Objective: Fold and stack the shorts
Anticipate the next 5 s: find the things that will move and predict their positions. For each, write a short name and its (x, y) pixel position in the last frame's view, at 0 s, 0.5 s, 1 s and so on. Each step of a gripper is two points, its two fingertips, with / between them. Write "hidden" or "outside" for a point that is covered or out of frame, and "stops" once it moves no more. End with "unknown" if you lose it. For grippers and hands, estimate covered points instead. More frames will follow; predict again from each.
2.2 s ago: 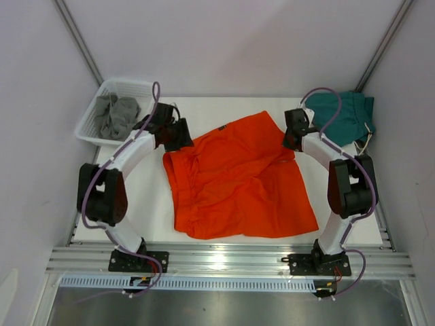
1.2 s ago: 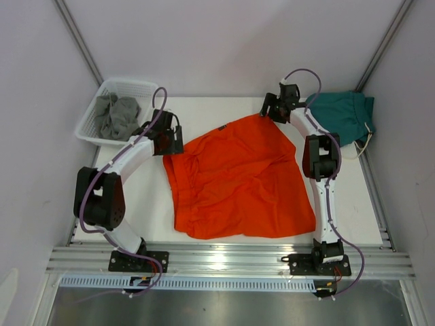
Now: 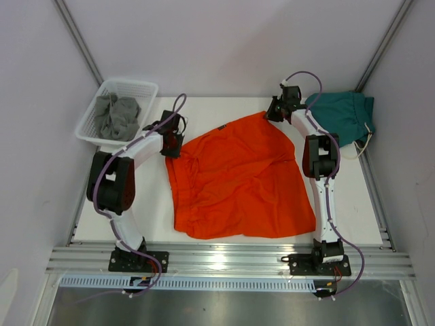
orange shorts: (239, 182) (239, 182) (235, 178) (230, 174) (226, 173) stops
robot's left gripper: (173, 156)/(175, 157) (169, 160)/(169, 160) (166, 146)/(166, 146) (154, 140)/(159, 137) (151, 142)/(168, 134) (139, 162)/(158, 152) (138, 181)/(154, 166) (151, 199)/(166, 185) (154, 213)/(168, 198) stops
robot's right gripper: (264, 118)/(264, 118) (267, 119)/(267, 119) (270, 118)/(270, 118) (267, 108)/(277, 114) (270, 116)/(282, 122) (272, 156)/(288, 161) (283, 173)/(301, 181) (286, 206)/(302, 218) (282, 224)/(297, 235) (287, 219)/(298, 228) (292, 221)/(292, 221)

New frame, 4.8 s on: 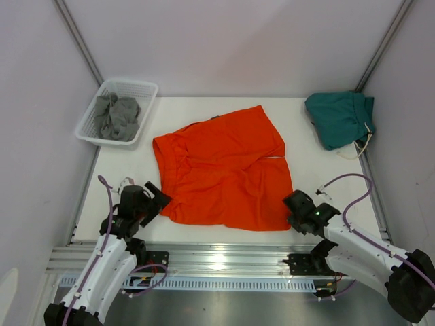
orange shorts: (226, 173) (226, 172) (227, 170) (227, 167) (227, 165) (229, 165) (233, 160) (235, 156) (235, 154) (233, 149) (230, 148)
robot's left gripper: (154, 214)/(169, 198) (158, 214)/(167, 204) (164, 209)/(169, 203) (161, 204)/(161, 204) (162, 205)/(162, 205) (164, 204)/(164, 204) (159, 180)/(159, 180) (161, 174)/(161, 174) (161, 165)/(161, 165) (160, 156)/(160, 156) (160, 148)/(160, 148)
robot's right gripper: (292, 222)/(292, 222) (292, 216)/(292, 216) (291, 215)/(291, 215) (293, 205)/(293, 205) (306, 202)/(306, 202) (315, 193)/(315, 193) (317, 168)/(317, 168) (314, 143)/(314, 143) (303, 119)/(303, 119) (297, 111)/(297, 111) (288, 104)/(288, 104)

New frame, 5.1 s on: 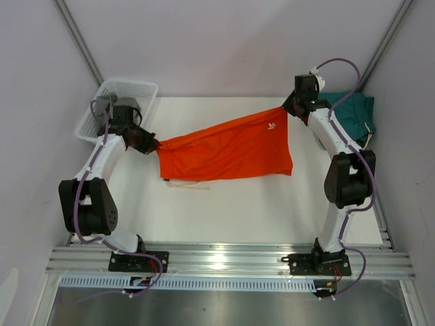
robot's left gripper: (160, 146)/(160, 146) (162, 139)/(162, 139) (163, 138)/(163, 138) (153, 138)/(164, 119) (165, 122)/(180, 109) (190, 130)/(203, 120) (176, 132)/(185, 119) (175, 129)/(185, 114) (175, 124)/(187, 110) (161, 126)/(178, 113) (153, 154)/(172, 144)
robot's right gripper: (287, 107)/(287, 107) (284, 113)/(284, 113) (282, 117)/(283, 117) (277, 105)/(290, 114) (260, 103)/(268, 108) (230, 125)/(233, 127) (246, 124)/(247, 127) (242, 128)/(244, 131) (242, 124)/(247, 127) (213, 121)/(220, 123) (190, 145)/(195, 147)

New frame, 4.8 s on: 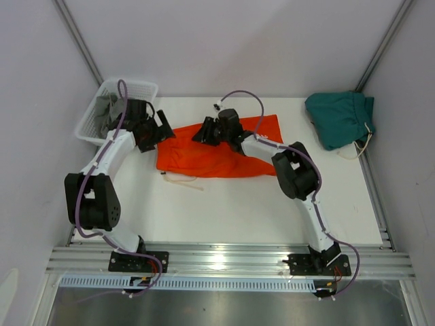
orange shorts: (224, 149) (224, 149) (224, 149) (224, 149) (225, 150) (225, 150) (225, 151) (225, 152) (223, 154) (218, 156) (211, 157)
robot's left gripper: (156, 147)/(174, 137) (145, 158)/(163, 147) (152, 163)/(168, 151) (157, 163)/(172, 151) (160, 160)/(173, 148) (162, 157)/(172, 148) (163, 156)/(171, 149) (167, 153)/(167, 153) (166, 153)/(166, 153) (163, 153)/(163, 153) (157, 147)/(157, 147)
robot's right gripper: (193, 139)/(198, 140) (192, 149)/(197, 150) (183, 143)/(187, 144) (181, 155)/(181, 155) (181, 160)/(181, 160) (181, 160)/(181, 160) (180, 161)/(180, 161) (180, 161)/(180, 161) (180, 163)/(180, 163) (184, 158)/(186, 158) (202, 153)/(204, 153)

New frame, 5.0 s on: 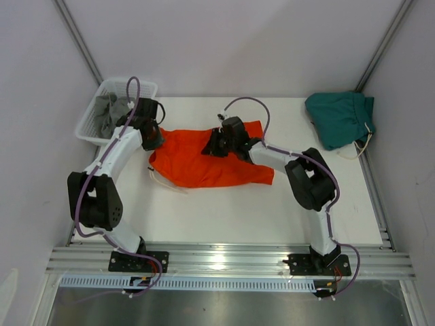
orange shorts: (211, 157) (205, 163) (202, 169) (202, 171) (201, 171) (202, 170) (202, 169) (205, 167) (209, 162) (211, 161) (212, 165)
robot's left gripper: (157, 147)/(157, 147) (154, 143)/(154, 143) (148, 146)/(148, 146) (150, 146)/(150, 146) (156, 147)/(156, 147) (159, 145)/(159, 145) (160, 142)/(160, 142) (165, 142)/(165, 142) (185, 138)/(185, 138) (212, 140)/(212, 140) (213, 148)/(213, 148)
robot's right gripper: (202, 153)/(204, 153) (190, 175)/(192, 175) (176, 184)/(177, 184) (188, 166)/(188, 166) (179, 160)/(179, 160) (177, 162)/(177, 162) (220, 142)/(220, 142) (246, 166)/(246, 166) (240, 174)/(240, 174) (234, 173)/(234, 173) (238, 177)/(238, 177)

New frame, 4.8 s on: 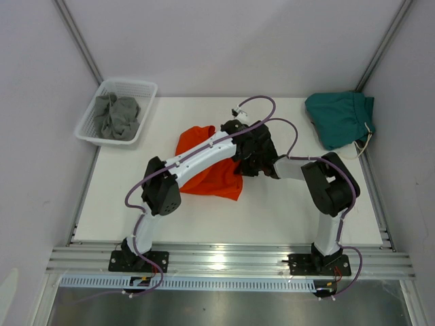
orange shorts: (211, 164) (215, 168) (220, 170) (221, 171) (221, 171) (220, 170) (218, 168) (215, 167) (214, 164) (214, 158) (214, 156)
robot's left gripper: (211, 147)/(211, 147) (217, 151)/(217, 151) (220, 156)/(233, 162) (236, 149)/(260, 155) (205, 158)/(228, 160) (209, 172)/(231, 172) (215, 184)/(236, 188) (210, 181)/(232, 184) (199, 175)/(222, 176) (196, 178)/(219, 179) (188, 169)/(211, 167)
robot's right gripper: (235, 173)/(235, 173) (241, 178)/(245, 179) (255, 177)/(259, 179) (252, 174)/(258, 177) (252, 170)/(265, 177) (239, 168)/(251, 174) (236, 161)/(245, 163) (236, 166)/(236, 166) (231, 147)/(231, 147) (235, 151)/(240, 151) (237, 139)/(250, 140)

